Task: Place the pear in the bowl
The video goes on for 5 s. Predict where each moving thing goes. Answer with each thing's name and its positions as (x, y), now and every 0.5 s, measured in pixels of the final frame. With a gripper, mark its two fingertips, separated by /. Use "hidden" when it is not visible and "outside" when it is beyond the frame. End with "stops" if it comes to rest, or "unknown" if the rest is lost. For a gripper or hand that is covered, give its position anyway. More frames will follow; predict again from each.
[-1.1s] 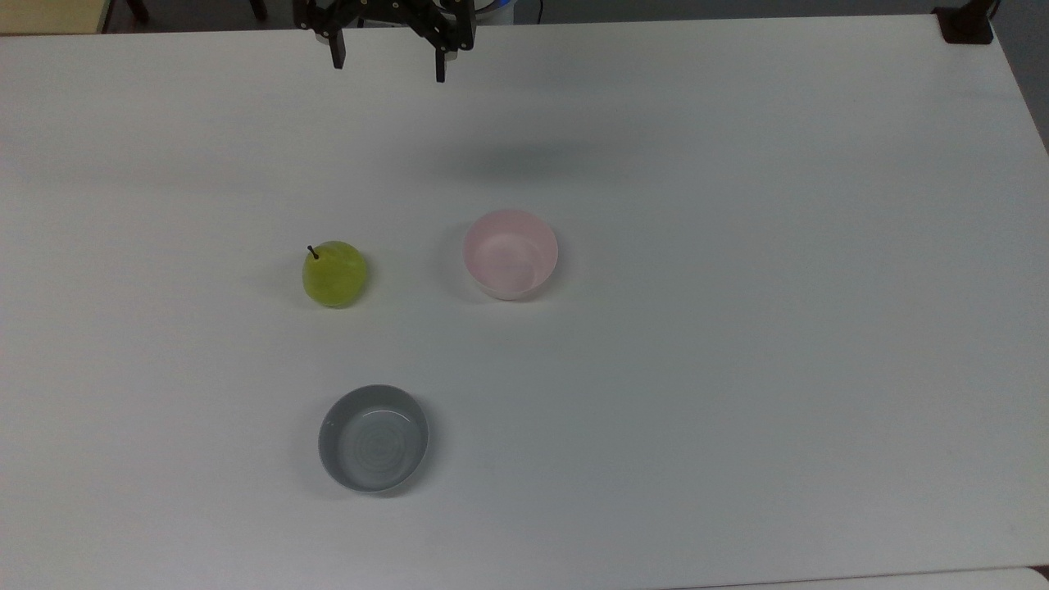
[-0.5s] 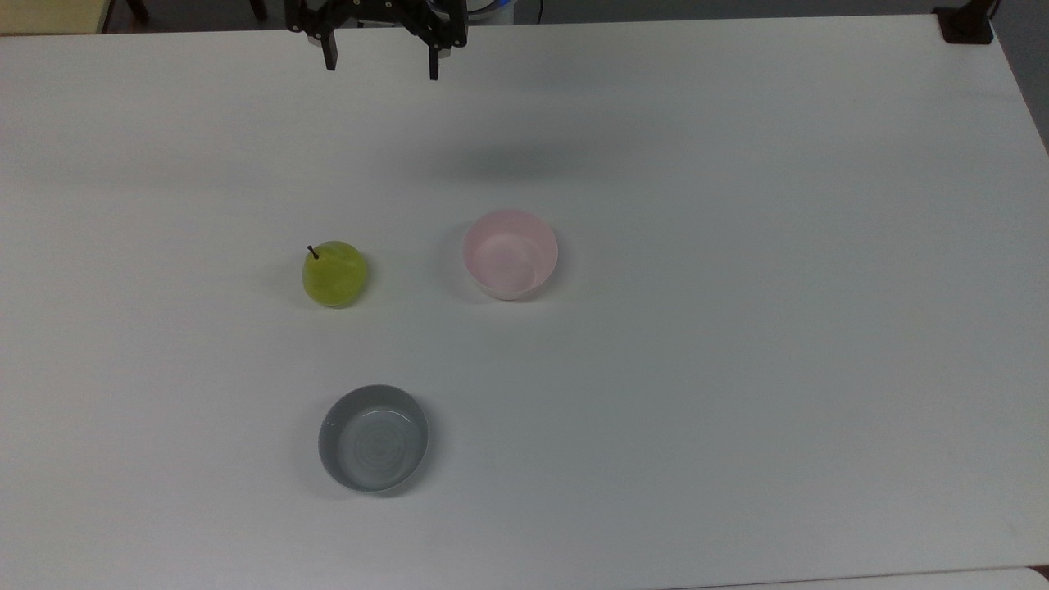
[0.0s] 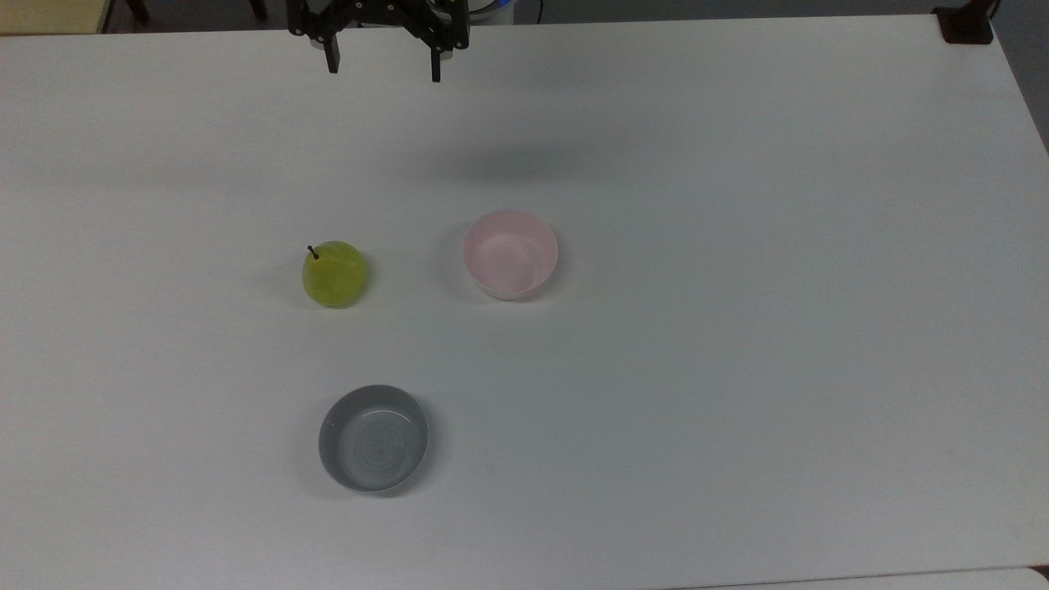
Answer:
gripper: (342, 68)/(436, 78) (346, 72)/(440, 81) (339, 71)/(432, 81) (252, 101)/(346, 111) (254, 193)/(340, 199) (275, 235)/(356, 234) (285, 261)/(363, 256) (302, 272)/(373, 266) (316, 275)/(360, 271) stops

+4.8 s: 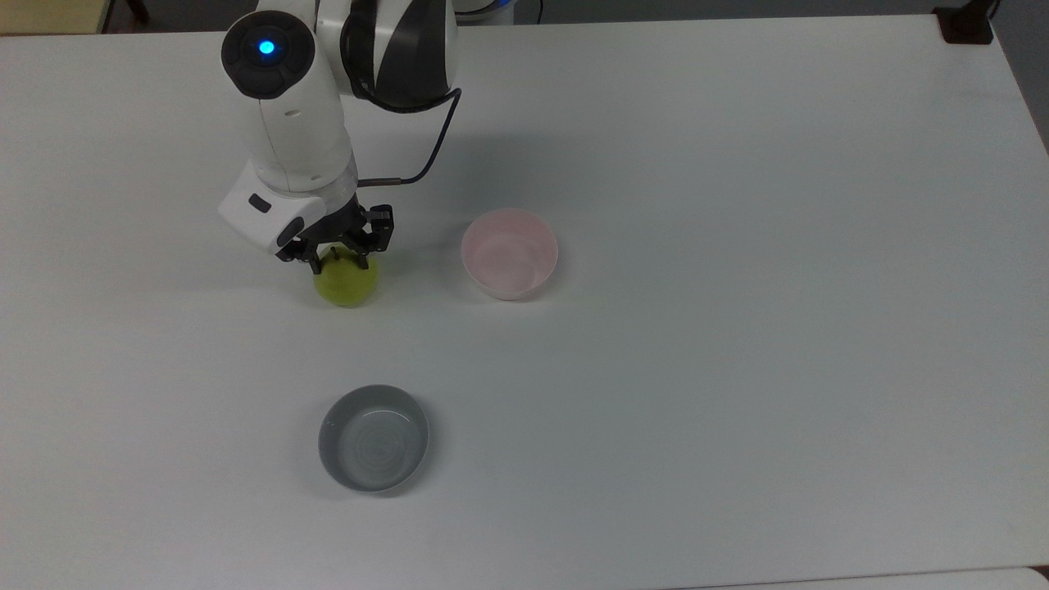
green pear: (346, 274) (343, 277) (342, 272) (386, 250) (458, 233) (504, 228) (515, 235) (516, 250) (513, 259) stops
gripper: (317, 275)/(359, 271) (314, 274)/(356, 271) (312, 270)/(353, 267) (339, 252)/(382, 248) (444, 228)/(486, 221) (498, 224)/(537, 216) (500, 236)/(539, 228) (502, 251)/(540, 243) (497, 255)/(537, 247) (476, 243)/(549, 229) (435, 176)/(519, 172)

